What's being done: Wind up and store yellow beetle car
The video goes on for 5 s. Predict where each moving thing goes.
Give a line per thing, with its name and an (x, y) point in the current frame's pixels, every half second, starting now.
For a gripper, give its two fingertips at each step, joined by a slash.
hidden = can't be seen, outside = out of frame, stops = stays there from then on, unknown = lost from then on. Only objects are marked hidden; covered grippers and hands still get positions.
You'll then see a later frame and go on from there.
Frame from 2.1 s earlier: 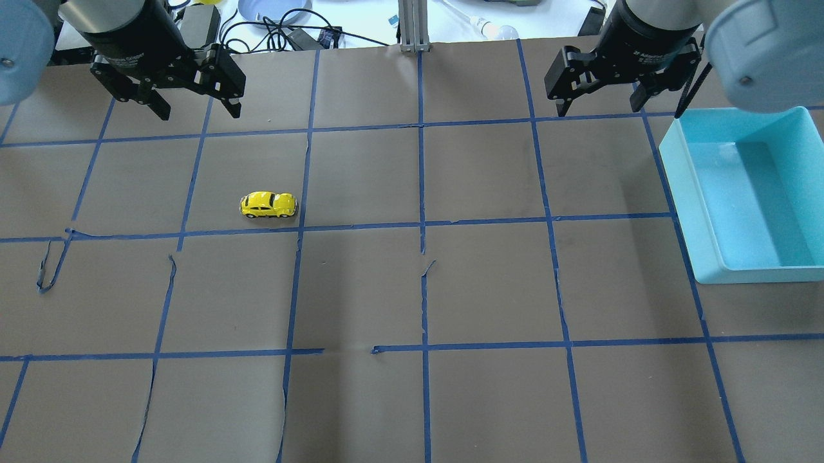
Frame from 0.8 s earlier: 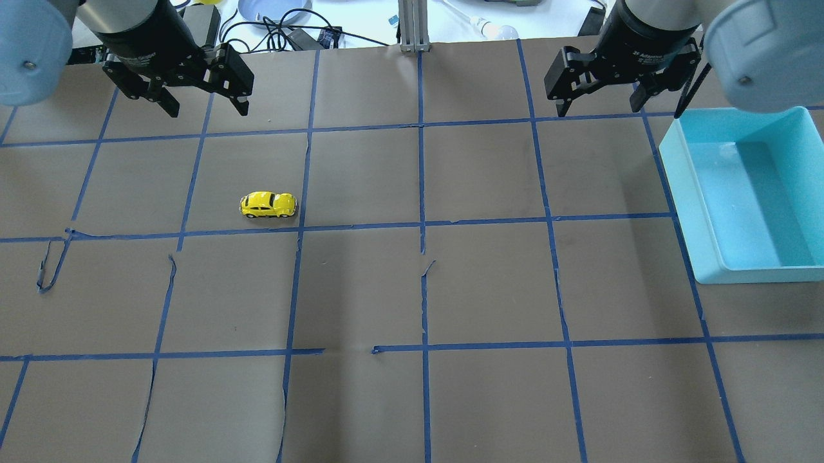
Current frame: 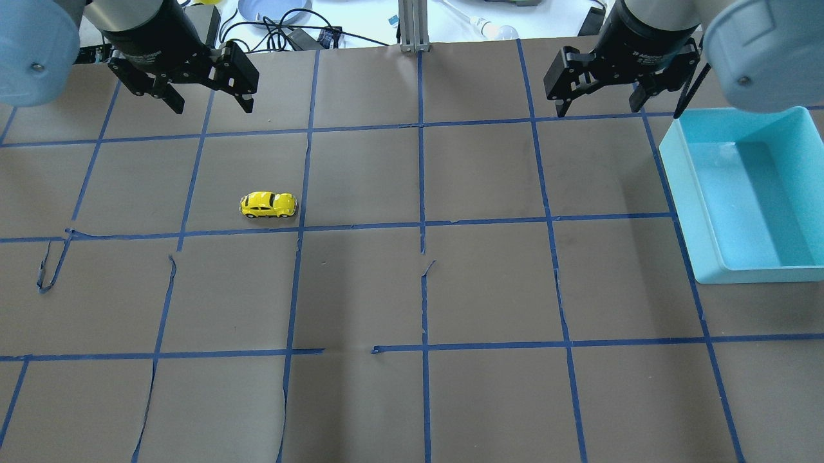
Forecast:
robot's left gripper: (186, 109)/(249, 108) (186, 108)/(249, 108) (190, 105)/(252, 107) (193, 105)/(253, 110) (196, 107)/(255, 113) (223, 121)/(269, 141) (257, 160)/(283, 192) (260, 176)/(263, 215) (262, 177)/(255, 215) (266, 180)/(261, 216) (271, 183)/(268, 217)

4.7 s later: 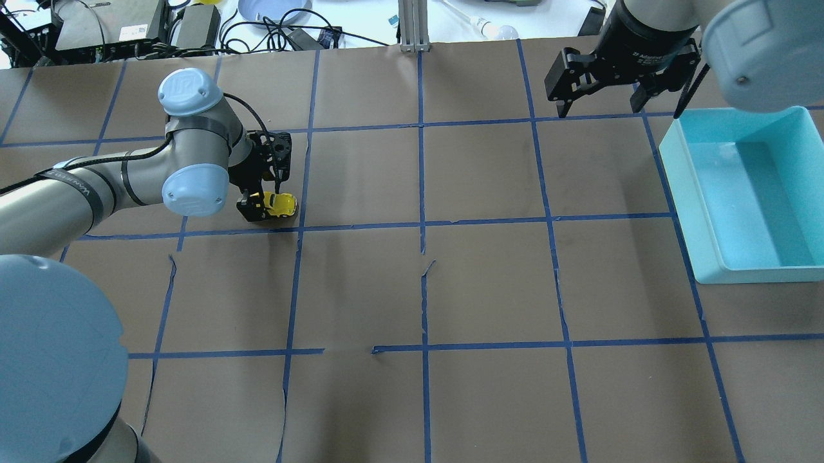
yellow beetle toy car: (268, 205) (268, 205) (268, 205) (262, 205) (241, 205) (227, 206) (216, 209) (204, 211) (188, 214) (197, 215) (219, 215)
robot's left gripper: (269, 181)/(266, 217) (271, 185)/(268, 218) (268, 189)/(267, 217) (263, 197)/(262, 214) (241, 196)/(240, 213) (221, 199)/(221, 216) (214, 201)/(213, 219) (200, 203)/(198, 221) (185, 207)/(182, 225) (179, 204)/(174, 231) (177, 195)/(170, 232)

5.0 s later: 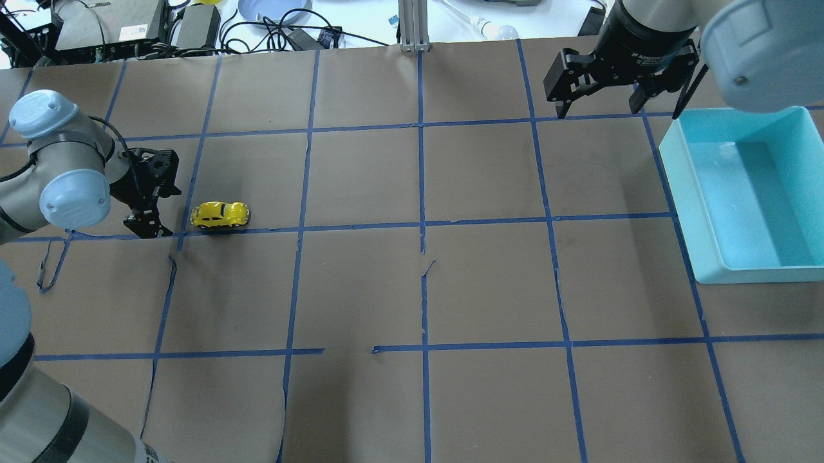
yellow beetle toy car: (220, 215) (329, 209) (410, 206) (416, 205) (416, 205) (416, 205) (416, 205) (416, 205) (416, 206) (433, 187) (461, 154)
robot's left gripper: (177, 194)/(170, 232) (203, 173)/(205, 211) (251, 152)/(274, 186) (266, 154)/(308, 180) (218, 154)/(275, 171) (165, 154)/(229, 158) (158, 152)/(223, 153) stops
robot's right gripper: (563, 112)/(630, 108) (563, 112)/(631, 108) (563, 112)/(630, 108) (559, 117)/(625, 110) (526, 145)/(573, 120) (459, 174)/(481, 136) (423, 209)/(424, 167) (416, 219)/(411, 180) (418, 223)/(414, 190) (420, 213)/(418, 194) (462, 163)/(461, 142)

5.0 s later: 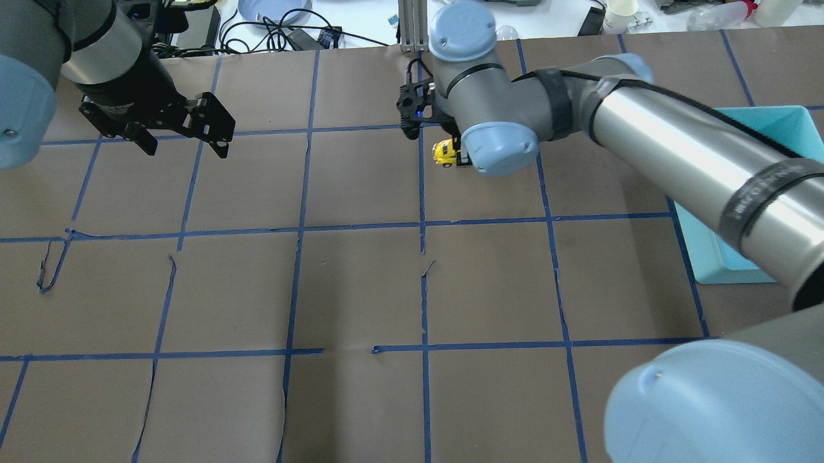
yellow beetle toy car: (462, 153) (591, 121) (697, 126) (750, 154) (757, 183) (752, 195) (747, 201) stops
robot's right gripper: (466, 161)/(465, 140) (587, 121)/(591, 100) (697, 130)/(702, 109) (755, 166)/(756, 146) (764, 194)/(761, 174) (762, 209)/(758, 189) (776, 207)/(765, 165) (793, 161)/(787, 118) (708, 130)/(733, 87) (573, 137)/(629, 111) (549, 133)/(615, 118)

